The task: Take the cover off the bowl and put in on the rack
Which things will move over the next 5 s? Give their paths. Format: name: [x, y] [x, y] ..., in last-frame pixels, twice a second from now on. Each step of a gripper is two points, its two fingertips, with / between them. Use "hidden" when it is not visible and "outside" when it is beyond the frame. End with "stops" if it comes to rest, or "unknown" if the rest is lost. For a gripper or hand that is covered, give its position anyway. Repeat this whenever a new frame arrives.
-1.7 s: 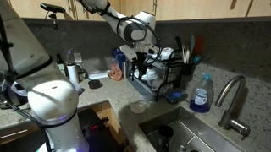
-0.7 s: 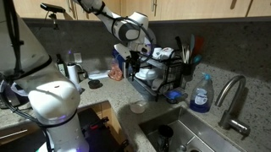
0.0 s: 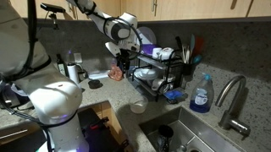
gripper: [124, 73]/[119, 67] [124, 73]/[118, 67] [119, 74]/[113, 67] [108, 74]/[103, 66] [100, 73]/[96, 65] [98, 73]/[94, 65] [98, 74]/[93, 66] [92, 79]/[87, 71] [88, 80]/[84, 71] [87, 84]/[83, 75] [91, 88]/[87, 80]

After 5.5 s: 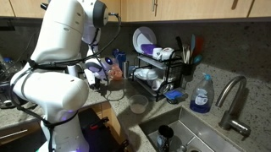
round black lid: [94, 82] [94, 82] [95, 82] [95, 82] [96, 79] [98, 78] [101, 76] [103, 74] [103, 71] [104, 68] [109, 62]
gripper: [94, 89]/[91, 81] [94, 87]/[92, 83] [93, 85]/[92, 83] [95, 82]/[95, 81] [97, 79]/[97, 78] [101, 78]/[101, 77] [106, 77]/[106, 76] [112, 75]/[112, 74] [112, 73]/[112, 71] [112, 73]/[112, 72] [117, 65]/[117, 64]

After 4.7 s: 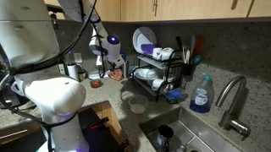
round black lid: [105, 67] [113, 58] [132, 49] [147, 40] [149, 40] [147, 42] hidden hidden hidden hidden [149, 48]
gripper: [113, 71]/[113, 69] [121, 60]/[121, 59] [128, 50]/[128, 49] [143, 41]/[144, 40] [142, 39]/[143, 37] [139, 41]/[140, 40] [141, 47]/[142, 46] [145, 45]/[146, 43] [146, 45]/[147, 44] [147, 47]/[148, 45] [144, 48]/[149, 41]

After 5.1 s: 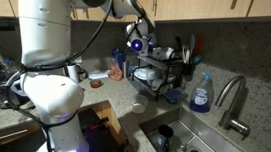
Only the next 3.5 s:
gripper: [144, 48]/[149, 41] [134, 48]/[139, 41] [114, 53]/[119, 44] [105, 58]/[109, 49] [101, 66]/[105, 57] [102, 76]/[104, 67] [105, 82]/[106, 74] [105, 84]/[105, 77]

